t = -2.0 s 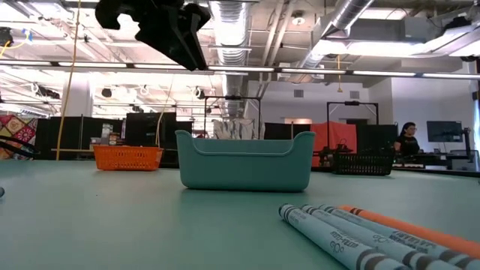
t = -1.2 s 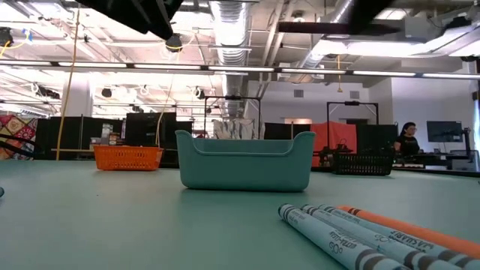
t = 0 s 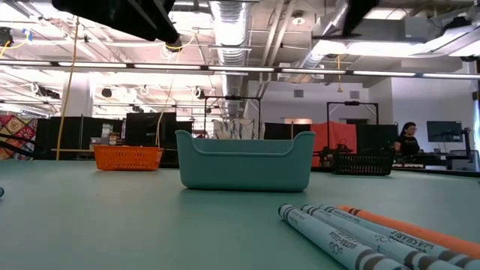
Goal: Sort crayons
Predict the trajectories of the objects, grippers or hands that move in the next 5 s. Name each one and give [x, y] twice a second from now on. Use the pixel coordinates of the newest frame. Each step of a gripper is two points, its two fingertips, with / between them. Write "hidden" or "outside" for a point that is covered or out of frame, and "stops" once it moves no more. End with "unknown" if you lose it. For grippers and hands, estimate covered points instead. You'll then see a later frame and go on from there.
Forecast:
dark purple crayon: [337, 37] [344, 72] [351, 108] [358, 144] hidden hidden hidden hidden hidden hidden hidden
robot's left gripper: [174, 37]/[158, 35] [187, 26]/[172, 22] [191, 22]/[176, 18] [190, 35]/[177, 31] [192, 38]/[179, 34] [149, 84]/[133, 83] [39, 111]/[3, 107] outside outside outside outside
robot's right gripper: [345, 37]/[345, 37] [362, 81]/[362, 81] [357, 111]/[357, 111] [355, 141]/[355, 141] [363, 154]/[363, 153] [359, 135]/[361, 131] [351, 103]/[354, 101] [359, 92]/[360, 93] [366, 84]/[365, 88] [365, 73]/[363, 77] [375, 63]/[371, 69]

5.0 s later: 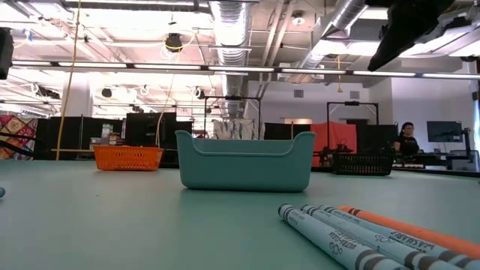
blue crayon: [2, 192] [2, 192] [3, 192] [7, 193] [109, 245] [224, 254] [218, 254] [214, 254] stops
orange crayon: hidden hidden hidden hidden [31, 230] [128, 253] [140, 257] [133, 256] stops
robot's right gripper: [374, 64]/[371, 69] [380, 58]/[376, 64] [380, 81]/[375, 83] [381, 83]/[375, 86] [382, 82]/[376, 84] [394, 74]/[385, 78] [395, 67]/[385, 73] [395, 67]/[385, 73] [394, 66]/[384, 72] [399, 61]/[388, 67] [399, 61]/[387, 67]

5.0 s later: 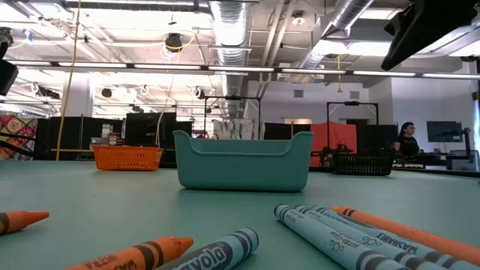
dark purple crayon: hidden hidden hidden hidden hidden [16, 168] [103, 92] [222, 32] hidden hidden hidden
blue crayon: [214, 254] [214, 254] [214, 254] [222, 253] [232, 253] [230, 253] [225, 253] stops
orange crayon: [133, 256] [133, 256] [133, 256] [132, 256] [130, 256] [93, 252] [43, 236] [28, 224] stops
robot's left gripper: outside outside outside outside outside outside [141, 80]/[141, 80] outside outside outside outside
robot's right gripper: [399, 61]/[387, 67] [399, 61]/[387, 67] [399, 61]/[387, 67] [399, 61]/[387, 67] [397, 62]/[386, 67] [394, 62]/[383, 67] [392, 60]/[381, 65] outside outside outside outside

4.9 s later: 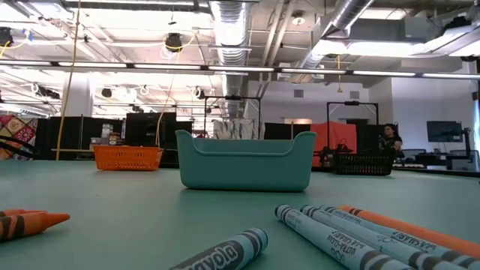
dark purple crayon: hidden hidden hidden [302, 100] [326, 116] [350, 134] hidden hidden hidden hidden hidden
robot's left gripper: outside outside outside [226, 41]/[218, 36] [175, 98]/[155, 99] [148, 106]/[124, 108] [110, 107]/[79, 106] outside outside outside outside
robot's right gripper: outside outside outside [277, 79]/[277, 79] [325, 123]/[325, 123] [355, 138]/[355, 138] [358, 153]/[359, 152] [349, 136]/[353, 134] [334, 115]/[337, 114] [325, 111]/[327, 111] [314, 105]/[316, 105]

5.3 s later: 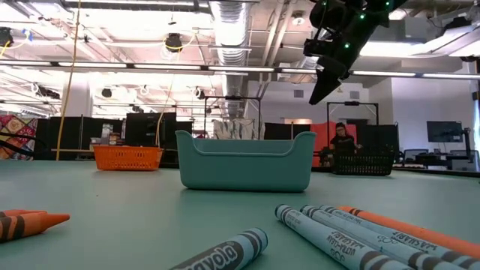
blue crayon: hidden hidden [74, 113] [133, 108] [191, 103] [227, 100] hidden hidden hidden hidden hidden
robot's left gripper: outside outside [80, 115]/[80, 115] [186, 30]/[186, 30] [229, 33]/[229, 33] [245, 120]/[245, 120] [241, 127]/[235, 127] [206, 117]/[181, 113] [105, 133]/[53, 129] outside outside
robot's right gripper: [311, 103]/[313, 103] [305, 98]/[306, 98] [301, 82]/[301, 85] outside/[275, 10] outside/[292, 10] outside/[355, 16] [420, 77]/[405, 89] [450, 109]/[427, 124] [357, 65]/[329, 91] [94, 83]/[112, 101] [38, 187]/[55, 175]

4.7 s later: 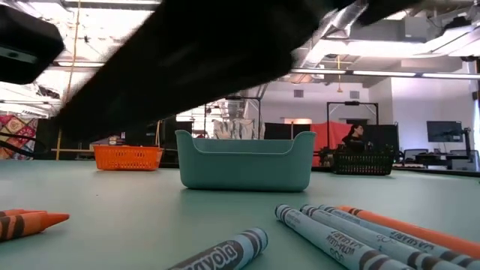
orange crayon: [19, 218] [19, 218] [19, 218] [19, 218] [18, 217] [15, 212] [12, 207] [6, 174] [76, 150] [27, 203] [6, 212]
robot's left gripper: outside outside outside outside [8, 152]/outside [13, 218]/outside outside outside [86, 106]/[86, 106] [77, 152]/[57, 159] outside
robot's right gripper: [62, 132]/[81, 133] [31, 173]/[47, 164] [56, 191]/[66, 183] [230, 102]/[212, 107] [335, 64]/[293, 75] [370, 59]/[318, 72] [419, 32]/[346, 55] [460, 18]/[367, 50] outside/[388, 43] outside/[400, 52] outside/[401, 53]

